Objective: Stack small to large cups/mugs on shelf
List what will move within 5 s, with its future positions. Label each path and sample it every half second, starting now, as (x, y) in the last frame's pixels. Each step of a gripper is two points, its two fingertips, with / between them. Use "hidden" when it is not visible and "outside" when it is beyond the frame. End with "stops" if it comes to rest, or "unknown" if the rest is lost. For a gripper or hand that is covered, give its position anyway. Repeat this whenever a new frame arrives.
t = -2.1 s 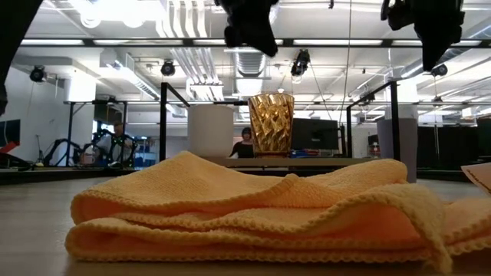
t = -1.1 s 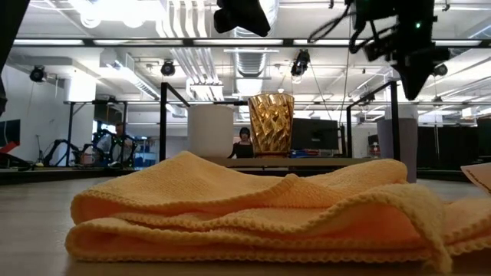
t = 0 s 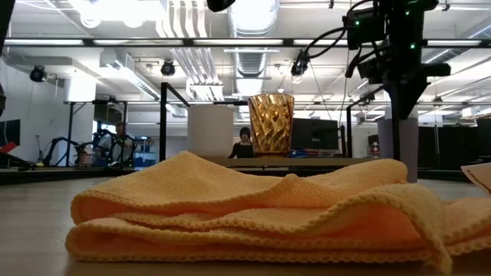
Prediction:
tall gray-purple cup: (399, 150) (398, 149) (407, 129) (400, 85) (355, 44) (339, 70) (337, 94) (336, 114) (335, 123) stops
robot's right gripper: (403, 120)/(400, 119) (405, 126)/(402, 125) (407, 119)/(407, 119) (404, 41)/(404, 41) (362, 4)/(362, 4) (340, 46)/(340, 46) (342, 63)/(342, 63) (334, 93)/(334, 93) (335, 96)/(335, 96) (336, 101)/(335, 102) (335, 61)/(334, 63)

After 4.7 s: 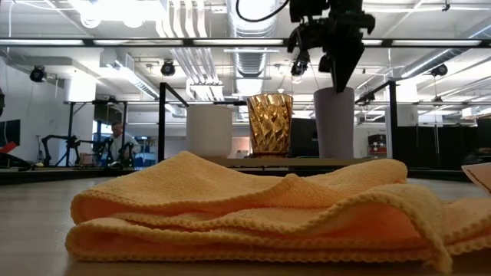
robot's left gripper: outside outside outside outside outside outside outside outside (115, 3)/outside (119, 37)/(116, 30) (123, 61)/(120, 55)
robot's right gripper: (339, 93)/(338, 95) (322, 32)/(322, 35) outside outside outside outside outside outside outside/(398, 1) (407, 9)/(404, 14) (396, 32)/(394, 37)

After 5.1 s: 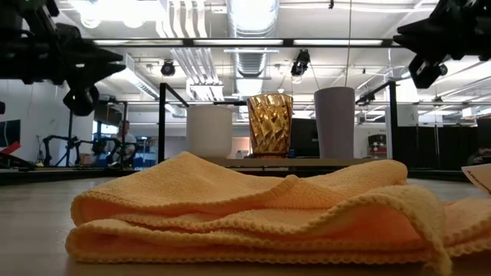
robot's left gripper: (123, 68)/(121, 62) (122, 75)/(119, 71) (124, 89)/(121, 87) (124, 101)/(121, 100) stops
robot's right gripper: (395, 35)/(392, 40) (392, 61)/(389, 66) (389, 67)/(386, 71) (388, 73)/(385, 77) stops

